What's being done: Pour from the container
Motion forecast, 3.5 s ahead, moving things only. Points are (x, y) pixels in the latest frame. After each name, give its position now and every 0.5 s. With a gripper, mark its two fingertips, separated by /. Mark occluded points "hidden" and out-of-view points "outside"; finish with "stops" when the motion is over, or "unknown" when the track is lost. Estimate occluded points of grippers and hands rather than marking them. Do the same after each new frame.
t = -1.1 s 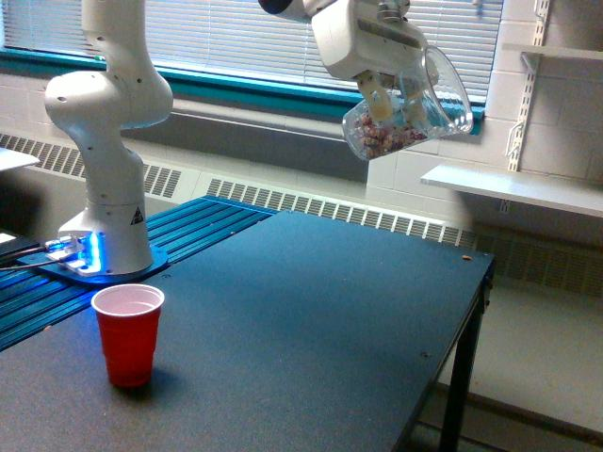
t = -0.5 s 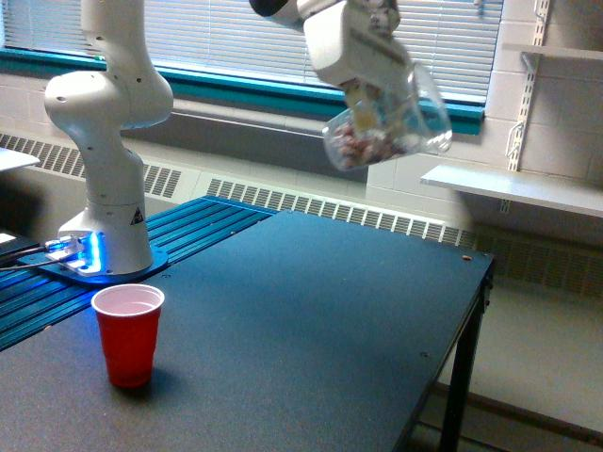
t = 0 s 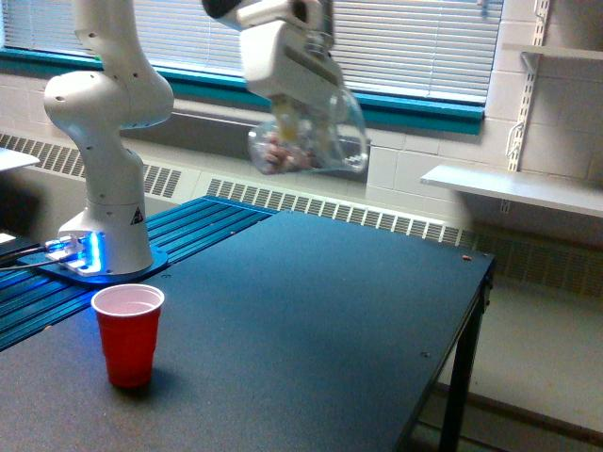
clear plastic container: (311, 135) (215, 131) (176, 163) (142, 191) (116, 209) (106, 216) stops
red and white beans: (285, 156) (189, 148) (154, 176) (125, 201) (102, 217) (105, 251) (122, 300) (133, 330)
gripper: (302, 147)/(305, 148) (203, 138)/(208, 140) (162, 168)/(166, 169) (133, 195)/(137, 196) (106, 209)/(111, 209) (86, 218)/(91, 217) (90, 215)/(95, 214) (94, 217)/(99, 216)

